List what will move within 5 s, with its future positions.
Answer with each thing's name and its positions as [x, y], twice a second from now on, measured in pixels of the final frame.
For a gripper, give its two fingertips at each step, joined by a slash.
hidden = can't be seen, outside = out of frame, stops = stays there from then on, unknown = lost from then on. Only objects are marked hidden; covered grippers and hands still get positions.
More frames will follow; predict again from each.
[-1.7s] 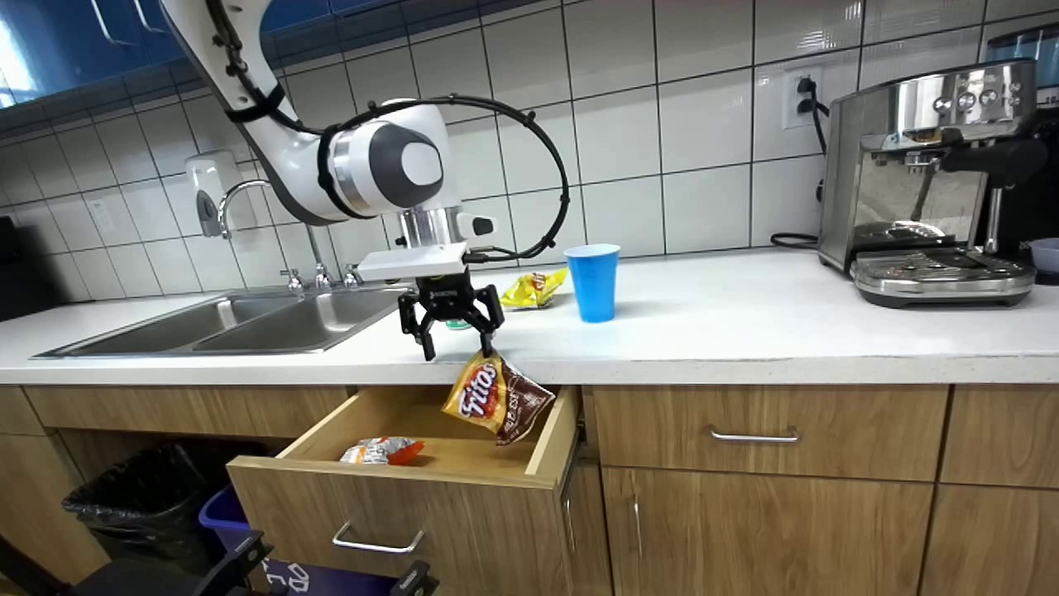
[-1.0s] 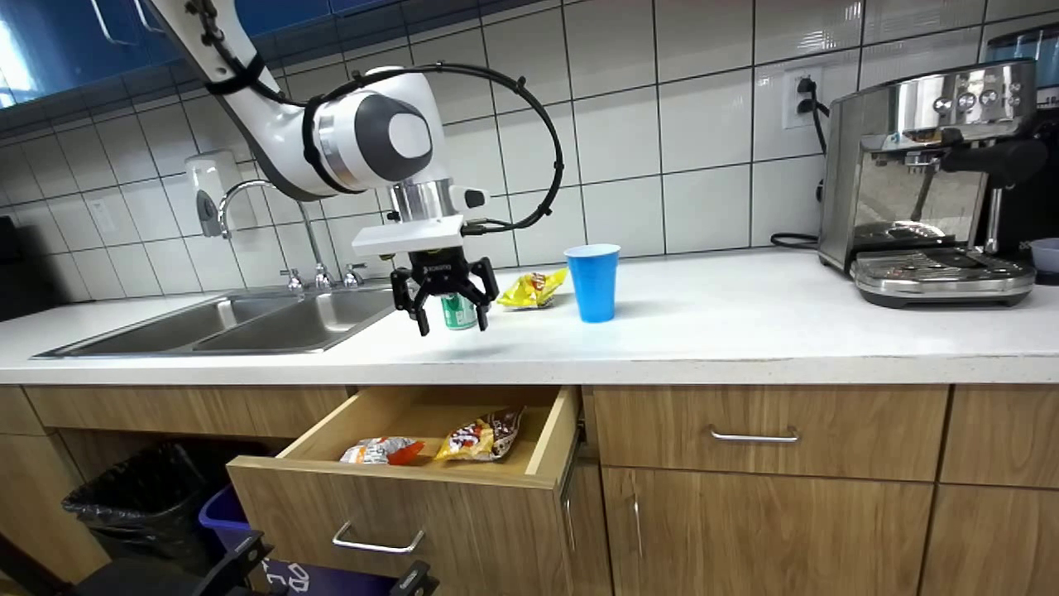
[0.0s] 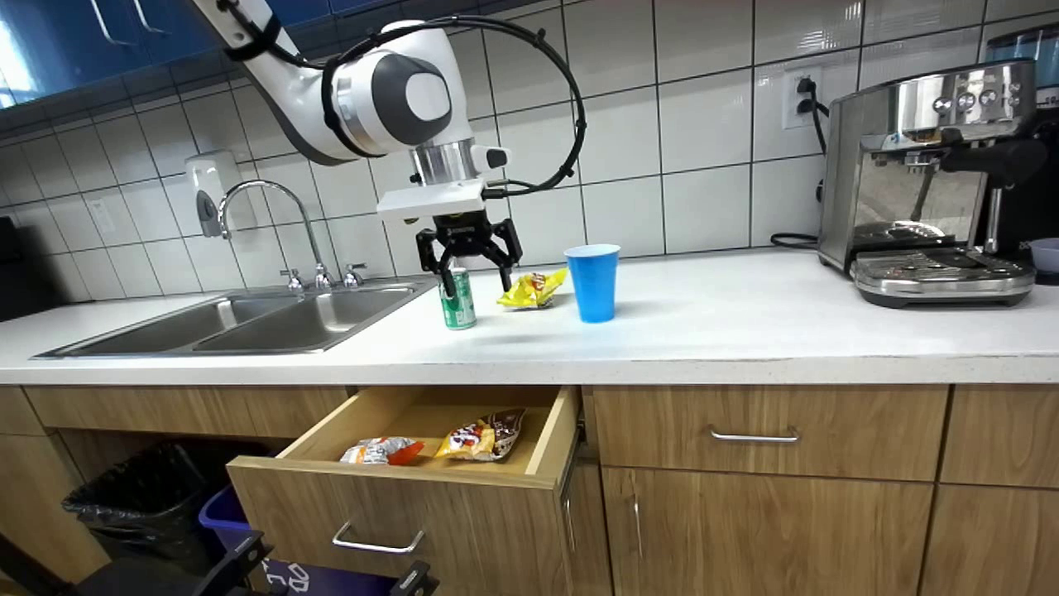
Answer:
gripper: [507, 290]/[454, 296] [517, 266]/[466, 273] [528, 257]/[479, 264] [538, 257]/[492, 265] [545, 255]/[501, 264] [554, 256]/[512, 265] [555, 260]/[515, 268] [554, 265]/[513, 272] [554, 271]/[512, 278] [556, 292]/[515, 298] [556, 272]/[515, 279]

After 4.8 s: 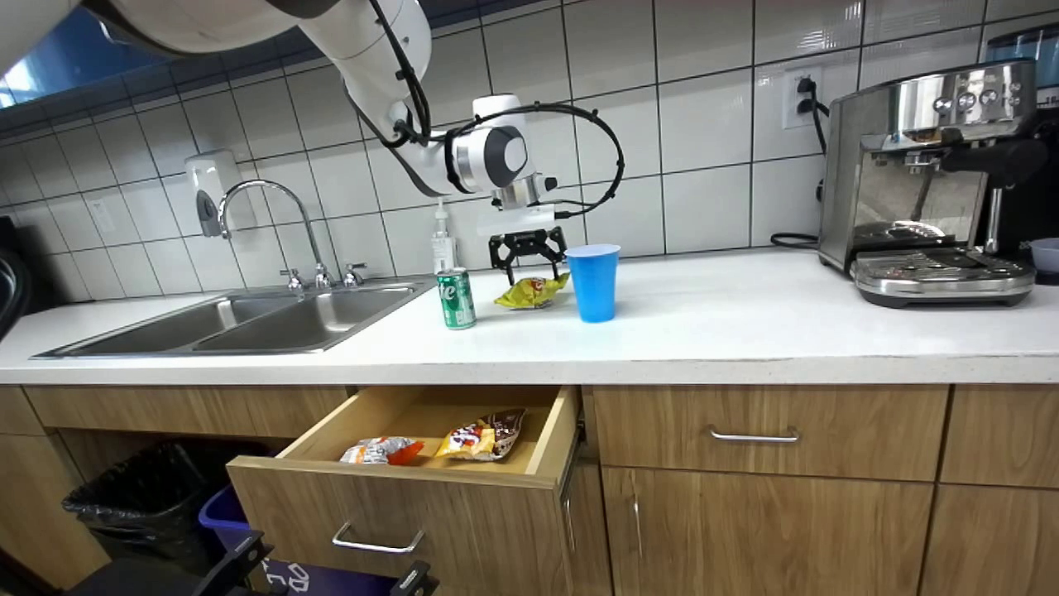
yellow chip bag: [531, 293] [531, 293] [531, 293] [531, 294] [530, 295] [527, 298] [520, 304] [517, 310] [518, 316] [510, 323] [500, 331]
gripper: [557, 280]/[515, 286] [556, 268]/[515, 276] [554, 278]/[514, 286] [558, 280]/[518, 289] [557, 287]/[516, 295] [553, 290]/[512, 299] [547, 296]/[504, 305] [545, 302]/[500, 311] [549, 308]/[502, 317] [543, 313]/[494, 323] [532, 321]/[482, 331]

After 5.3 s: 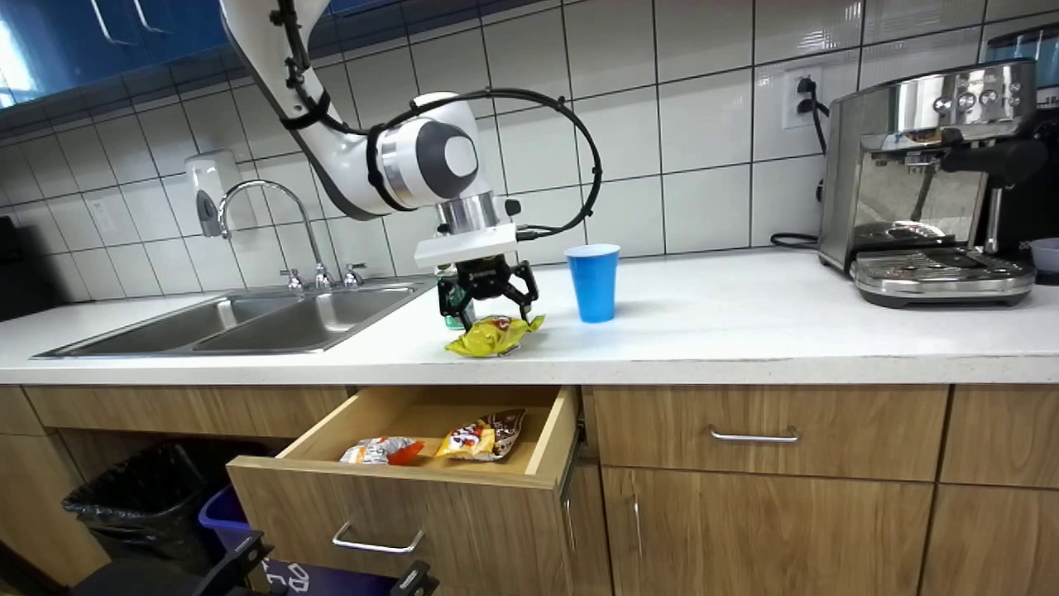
yellow chip bag: [493, 336] [496, 359] [498, 382] [500, 421] [501, 449] stops
gripper: [525, 328]/[473, 338] [524, 336]/[469, 348] [515, 353]/[455, 367] [491, 367]/[426, 383] [480, 351]/[413, 367] [454, 350]/[384, 358] [434, 355]/[357, 359] stops

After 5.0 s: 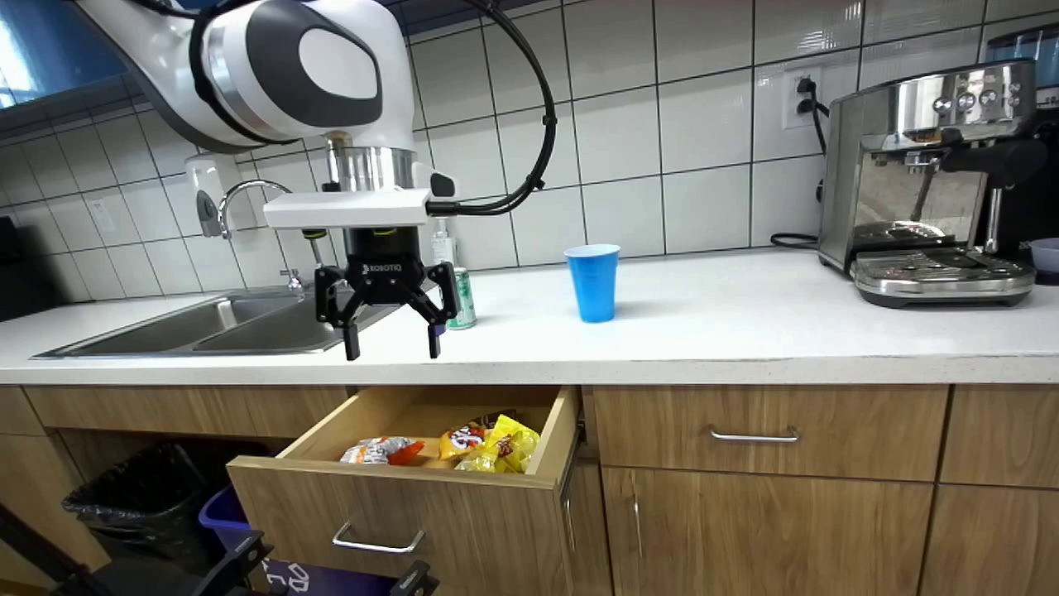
gripper: [433, 356]/[357, 359] [432, 359]/[355, 362] [413, 390]/[334, 391] [406, 387]/[329, 389] [402, 388]/[325, 390] [403, 389]/[327, 390] [418, 388]/[345, 390] [413, 399]/[340, 400] [403, 417]/[329, 418] [396, 430]/[322, 430] [387, 452]/[311, 452]

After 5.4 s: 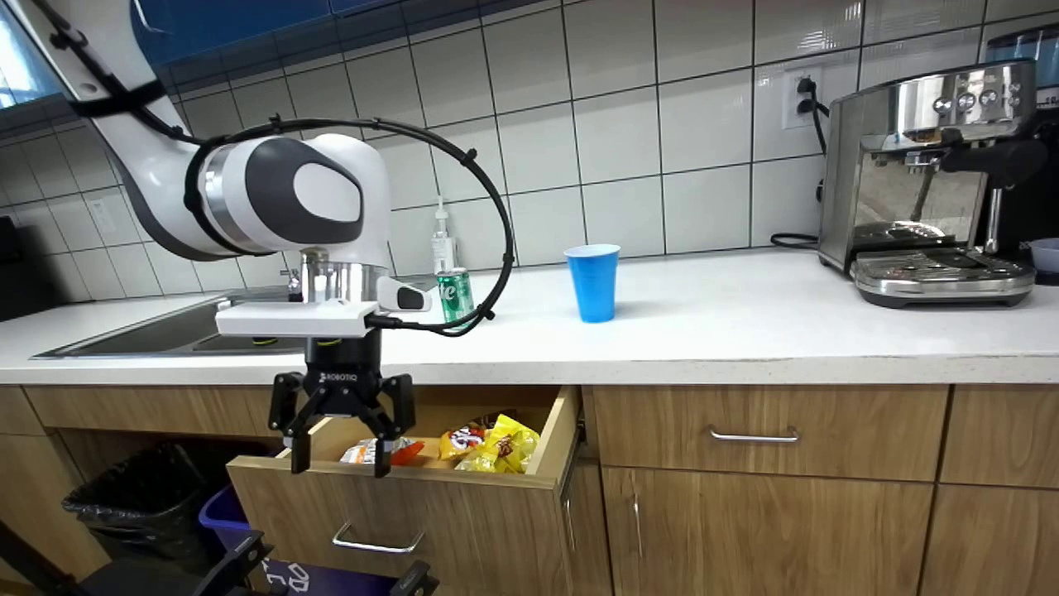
yellow chip bag: [501, 449] [501, 449] [501, 449] [504, 442] [508, 435] [512, 429] stops
wooden drawer with metal handle: [420, 483] [420, 483] [420, 483] [424, 477] [430, 469] [435, 461] [438, 457] stops
gripper: [380, 473]/[302, 471] [378, 501]/[296, 501] [389, 519]/[306, 524] [402, 523]/[325, 529] [416, 503]/[347, 507] [428, 491]/[363, 494] [437, 492]/[375, 493] [443, 481]/[382, 482] [449, 476]/[388, 477] [457, 476]/[397, 476] [459, 475]/[398, 476]

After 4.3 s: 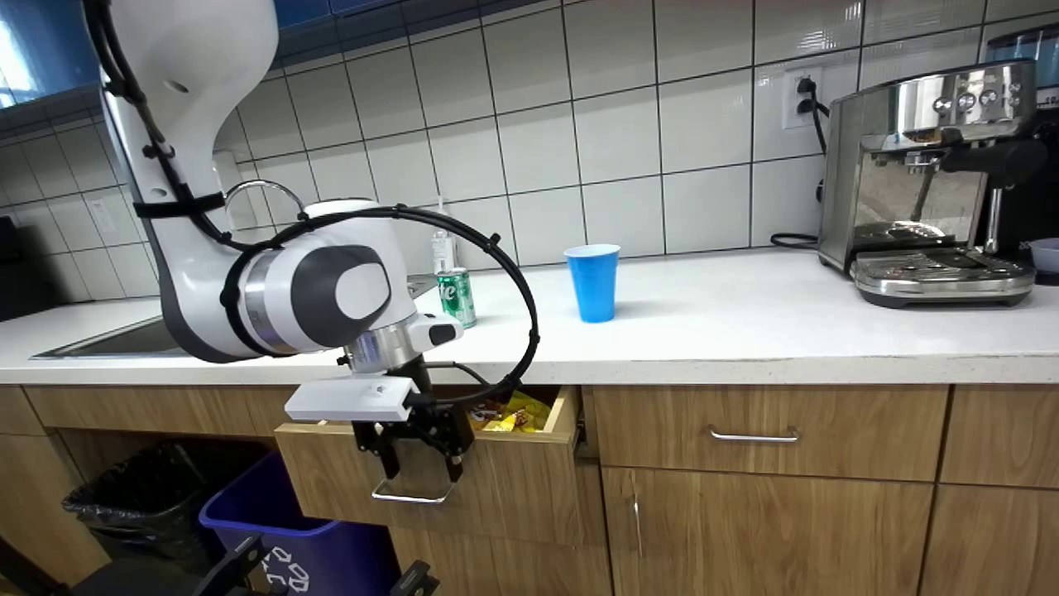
wooden drawer with metal handle: [442, 452] [442, 452] [442, 452] [442, 452] [448, 445] [453, 439] [464, 427] [469, 421] stops
gripper: [453, 476]/[393, 476] [459, 475]/[399, 476] [459, 475]/[398, 476] [460, 475]/[400, 476] [465, 465]/[406, 466] [473, 452]/[417, 453] [485, 437]/[431, 440] [491, 427]/[439, 430] [484, 422]/[432, 425] [469, 417]/[416, 419] [452, 418]/[396, 419]

